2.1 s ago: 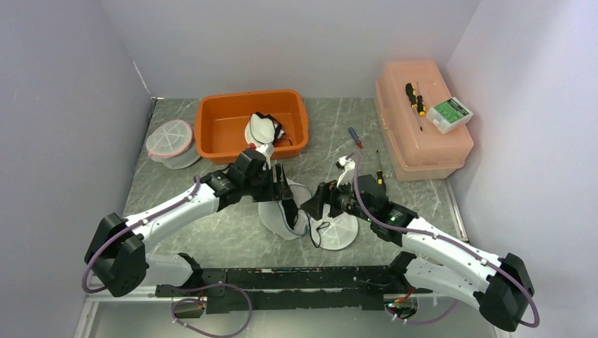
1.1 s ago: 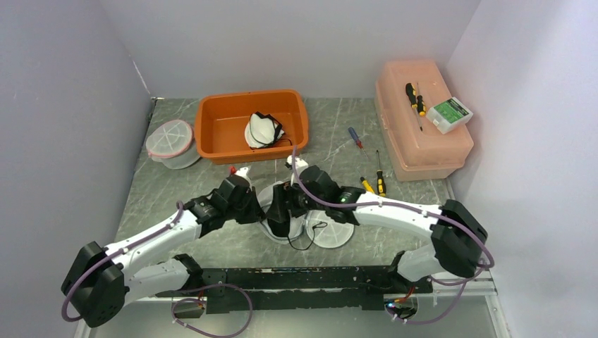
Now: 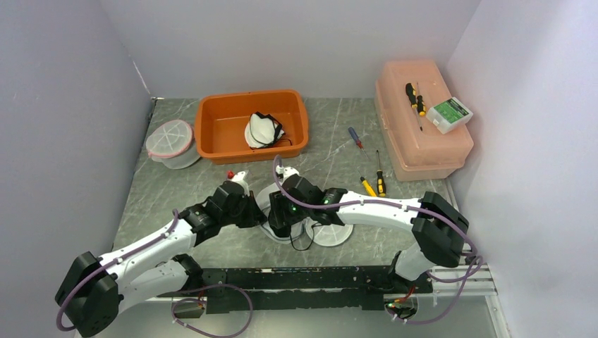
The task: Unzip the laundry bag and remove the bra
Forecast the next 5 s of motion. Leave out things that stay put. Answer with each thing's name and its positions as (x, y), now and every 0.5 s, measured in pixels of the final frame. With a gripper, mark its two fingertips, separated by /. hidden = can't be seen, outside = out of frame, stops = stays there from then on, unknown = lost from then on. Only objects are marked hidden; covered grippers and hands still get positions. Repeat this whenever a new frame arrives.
black bra: (282, 221) (282, 220) (290, 211) (304, 193) (319, 174) (334, 155) (324, 151) (326, 153) (322, 154) (320, 156) (319, 157)
robot's left gripper: (266, 218)/(266, 218) (266, 218)/(266, 218) (268, 212)/(268, 212) (282, 203)/(282, 203) (290, 198)/(290, 198) (270, 191)/(291, 188) (256, 167)/(279, 172) (278, 156)/(298, 171) (303, 149)/(323, 168) (311, 141)/(321, 149) (314, 147)/(314, 147)
robot's right gripper: (271, 222)/(283, 217) (277, 220)/(278, 219) (291, 208)/(291, 208) (314, 177)/(315, 177) (341, 154)/(342, 154) (335, 152)/(336, 152) (325, 147)/(325, 147) (328, 142)/(329, 142) (324, 138)/(325, 139) (319, 142)/(320, 142) (307, 137)/(326, 148)

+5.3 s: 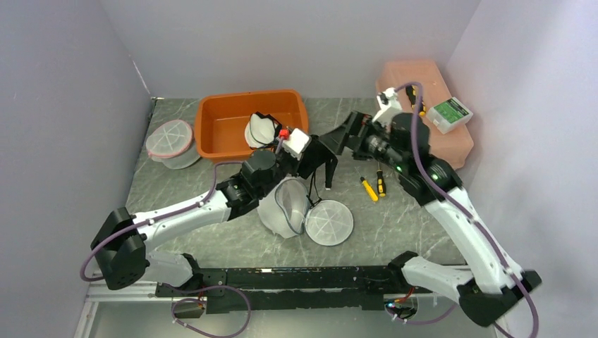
black bra: (318, 158) (279, 102) (236, 86) (230, 102) (230, 116) (234, 126) (240, 134) stops
white bra with black straps: (263, 131) (263, 131) (263, 131) (263, 131) (263, 131) (268, 131) (275, 131) stops
robot's left gripper: (304, 144)/(304, 145) (258, 96)/(258, 96) (218, 81)/(218, 81) (217, 101)/(217, 101) (210, 117)/(211, 117) (229, 133)/(229, 133) (233, 135)/(243, 133) (211, 120)/(230, 115) (238, 127)/(239, 126) (243, 126)/(257, 124) (273, 184)/(296, 192)
robot's right gripper: (321, 137)/(343, 141) (344, 168)/(368, 165) (340, 186)/(360, 185) (340, 193)/(357, 191) (340, 193)/(357, 191) (340, 193)/(357, 191) (340, 193)/(358, 191) (341, 193)/(359, 191) (341, 193)/(359, 191) (339, 198)/(359, 196) (341, 204)/(360, 206)

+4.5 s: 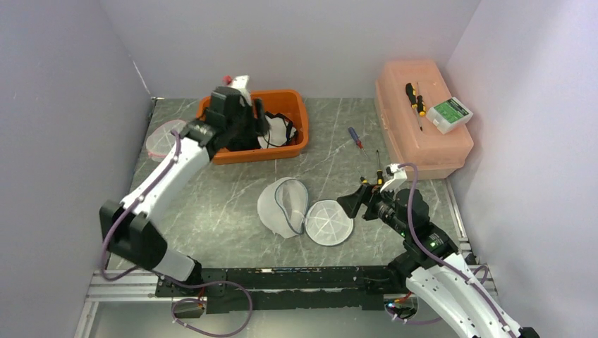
white mesh laundry bag with grey zipper: (305, 212) (305, 212) (305, 212) (304, 212) (305, 208) (316, 190) (321, 183) stops
robot's left gripper: (252, 127)/(269, 127) (272, 188)/(294, 195) (276, 199)/(284, 201) (278, 202)/(280, 202) (281, 204)/(281, 204) (290, 188)/(290, 188) (287, 204)/(287, 204) (288, 196)/(290, 196) (277, 196)/(291, 196) (286, 188)/(291, 188) (293, 180)/(293, 180)
robot's right gripper: (339, 198)/(358, 197) (341, 205)/(360, 207) (344, 213)/(365, 222) (346, 219)/(358, 225) (353, 224)/(353, 224) (368, 166)/(368, 166) (355, 177)/(355, 177) (353, 165)/(353, 165) (350, 170)/(350, 170) (349, 169)/(349, 169) (350, 160)/(350, 160)

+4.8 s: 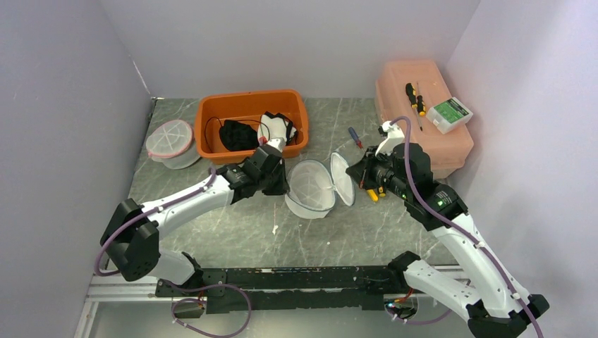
white mesh laundry bag with grey zipper: (319, 186) (320, 187) (322, 188) (320, 188) (318, 188) (322, 189) (328, 184) (326, 179) (318, 173) (316, 178) (314, 183)
robot's left gripper: (289, 189)/(289, 189) (296, 175)/(296, 175) (291, 194)/(292, 194) (295, 184)/(318, 189) (326, 175)/(348, 188) (336, 171)/(349, 178) (341, 176)/(341, 176) (326, 173)/(326, 173) (309, 164)/(309, 164) (301, 181)/(301, 181) (296, 184)/(296, 184)
robot's right gripper: (348, 170)/(348, 170) (355, 152)/(355, 152) (358, 165)/(358, 165) (350, 164)/(351, 164) (344, 162)/(344, 162) (342, 164)/(342, 164) (334, 163)/(345, 167) (334, 163)/(354, 167) (331, 188)/(347, 187) (331, 184)/(346, 189) (327, 192)/(336, 197)

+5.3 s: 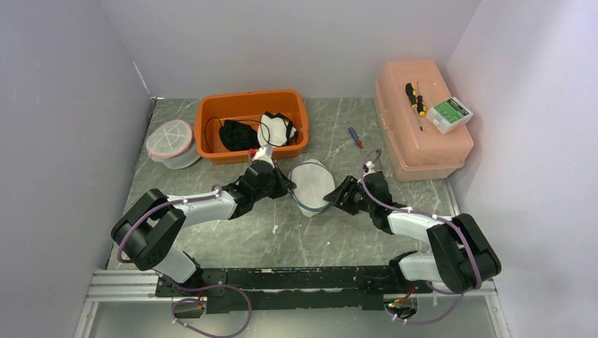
white mesh laundry bag with grey zipper: (312, 187) (311, 187) (318, 196) stops
robot's left gripper: (295, 185)/(295, 185) (292, 187)/(292, 187) (275, 187)/(294, 183) (289, 192)/(307, 191) (299, 195)/(299, 195) (300, 189)/(300, 189) (296, 193)/(299, 193) (282, 189)/(303, 189) (307, 185)/(308, 185) (306, 197)/(306, 197) (306, 197)/(306, 197)
robot's right gripper: (324, 197)/(333, 202) (327, 196)/(328, 196) (336, 206)/(336, 206) (337, 209)/(337, 209) (335, 205)/(336, 205) (337, 198)/(337, 198) (335, 202)/(336, 202) (334, 194)/(347, 199) (326, 181)/(329, 182) (322, 197)/(324, 198) (321, 199)/(324, 200)

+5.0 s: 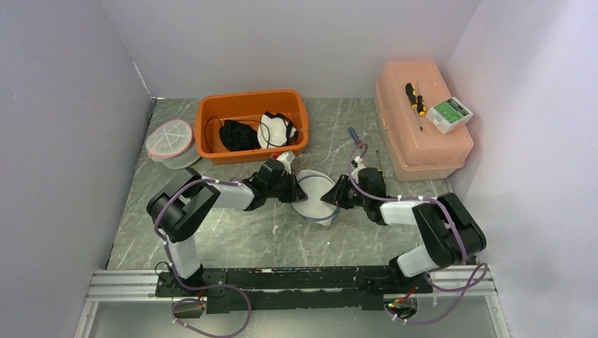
white mesh laundry bag with grey zipper: (315, 197) (317, 196) (316, 196) (318, 196) (322, 186) (330, 158) (329, 138) (328, 132) stops
robot's left gripper: (306, 197)/(306, 197) (299, 190)/(305, 189) (278, 198)/(284, 197) (261, 204)/(268, 202) (257, 206)/(264, 204) (253, 208)/(260, 206) (241, 207)/(248, 205) (236, 202)/(246, 199) (214, 174)/(237, 163) (172, 173)/(174, 150) (173, 169)/(169, 150)
robot's right gripper: (322, 198)/(325, 199) (327, 190)/(340, 194) (329, 208)/(343, 216) (330, 209)/(335, 213) (340, 203)/(341, 204) (343, 172)/(344, 173) (337, 145)/(339, 148) (327, 129)/(344, 142) (317, 158)/(337, 159) (312, 224)/(329, 219) (318, 223)/(335, 216)

